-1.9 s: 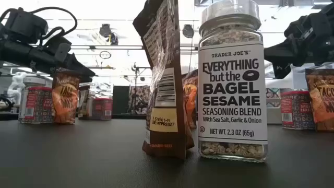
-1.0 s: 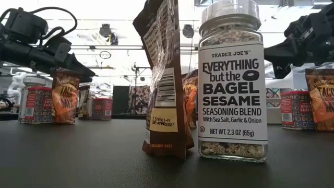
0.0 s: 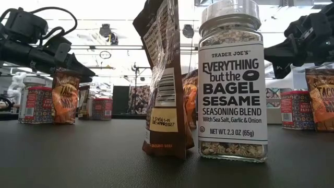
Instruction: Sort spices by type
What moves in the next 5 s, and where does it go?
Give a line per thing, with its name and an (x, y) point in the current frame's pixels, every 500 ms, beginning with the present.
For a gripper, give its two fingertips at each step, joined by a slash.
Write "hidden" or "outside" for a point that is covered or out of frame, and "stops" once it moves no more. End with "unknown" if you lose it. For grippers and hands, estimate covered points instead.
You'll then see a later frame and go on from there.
left gripper: (95, 74)/(92, 80) (95, 74)/(92, 80) (95, 74)/(92, 80) (95, 74)/(92, 80) (97, 67)/(93, 78) (98, 44)/(95, 57) (95, 6)/(92, 16) (103, 0)/(101, 8) (115, 0)/(112, 9) (116, 0)/(114, 9) (126, 0)/(123, 9)
right gripper: (252, 54)/(254, 56) (252, 54)/(254, 56) (252, 52)/(254, 55) (254, 43)/(256, 46) (262, 1)/(263, 4) (286, 0)/(287, 0) outside outside outside outside (232, 5)/(237, 22)

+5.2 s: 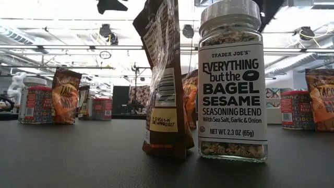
orange and brown taco seasoning packet: (324, 100) (324, 100) (324, 100) (324, 100) (324, 100) (324, 100) (324, 100) (325, 99) (298, 80) hidden hidden
left gripper: (130, 0)/(127, 9) (149, 11)/(142, 23) (149, 11)/(143, 21) (148, 13)/(141, 23) (151, 11)/(145, 21) (152, 7)/(147, 17) (153, 2)/(148, 12) (145, 0)/(140, 2) (137, 0)/(132, 0) (133, 0)/(128, 0) (129, 0)/(124, 0)
right gripper: (232, 5)/(237, 22) (267, 7)/(269, 31) (273, 14)/(275, 39) (289, 20)/(284, 43) (278, 18)/(277, 42) (278, 26)/(278, 46) (280, 36)/(282, 52) (310, 69)/(313, 72) (289, 60)/(292, 60) (270, 59)/(273, 59) (255, 62)/(258, 62)

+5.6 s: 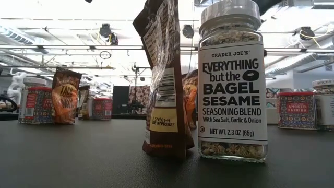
orange and brown taco seasoning packet: (66, 96) (66, 96) (66, 96) (66, 96) (66, 96) (66, 96) (66, 96) (66, 96) (66, 96) (74, 91) (87, 83)
left gripper: (124, 0)/(120, 0) (124, 0)/(120, 0) (125, 0)/(121, 0) (132, 0)/(127, 0) (145, 0)/(139, 0) (129, 4)/(125, 12) (106, 10)/(103, 26) (88, 38)/(88, 47) (70, 66)/(73, 68) (70, 77)/(74, 76) (82, 75)/(84, 74)
right gripper: (237, 65)/(240, 65) (242, 81)/(246, 81) (239, 77)/(248, 77) (235, 63)/(248, 64) (231, 39)/(244, 41) (226, 24)/(238, 27) (222, 10)/(232, 16) (216, 20)/(227, 24) (210, 30)/(221, 33) (210, 41)/(221, 42) (213, 52)/(224, 52)

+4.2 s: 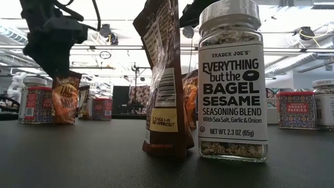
orange and brown taco seasoning packet: (66, 96) (79, 88) (108, 72) (162, 57) (195, 57) hidden hidden hidden hidden hidden hidden
left gripper: (63, 78)/(67, 77) (75, 76)/(78, 75) (103, 65)/(105, 64) (156, 54)/(158, 52) (194, 66)/(197, 64) (204, 81)/(207, 79) (197, 75)/(205, 72) (156, 36)/(157, 41) (126, 11)/(124, 22) (122, 16)/(119, 26) (123, 15)/(120, 25)
right gripper: (208, 34)/(219, 37) (211, 45)/(222, 46) (218, 48)/(229, 48) (226, 40)/(238, 40) (231, 39)/(243, 39) (235, 44)/(246, 44) (235, 44)/(246, 44) (232, 48)/(244, 48) (226, 56)/(239, 56) (218, 72)/(232, 72) (221, 80)/(232, 80)

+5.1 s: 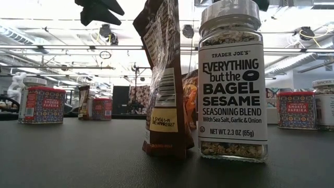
left gripper: (124, 14)/(121, 24) (131, 15)/(127, 24) (133, 25)/(128, 33) (134, 27)/(129, 35) (134, 27)/(130, 35) (135, 26)/(131, 34) stops
right gripper: (222, 81)/(232, 81) (224, 78)/(232, 78) (229, 78)/(237, 78) (230, 81)/(237, 81) (230, 86)/(237, 86) (230, 91)/(237, 91) (230, 91)/(237, 91) (232, 70)/(240, 70) (237, 76)/(246, 76) (239, 81)/(250, 81) (236, 82)/(246, 82)

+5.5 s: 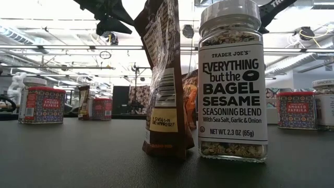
orange and brown taco seasoning packet: (83, 103) (83, 103) (83, 103) (83, 103) (83, 103) (83, 103) (83, 103) (85, 102) (95, 98) (105, 95) (112, 92)
left gripper: (136, 26)/(132, 33) (136, 26)/(132, 33) (136, 26)/(132, 33) (124, 34)/(120, 42) (98, 55)/(95, 60) (84, 68)/(95, 65) (81, 77)/(92, 75) (85, 86)/(96, 86) (95, 84)/(102, 83) (104, 81)/(108, 80) (111, 79)/(113, 78)
right gripper: (232, 84)/(243, 84) (230, 84)/(241, 84) (226, 78)/(238, 78) (223, 64)/(236, 64) (218, 52)/(231, 52) (213, 50)/(226, 50) (213, 51)/(226, 51) (213, 51)/(226, 51) (215, 53)/(228, 53) (218, 54)/(231, 54) (219, 55)/(232, 55)

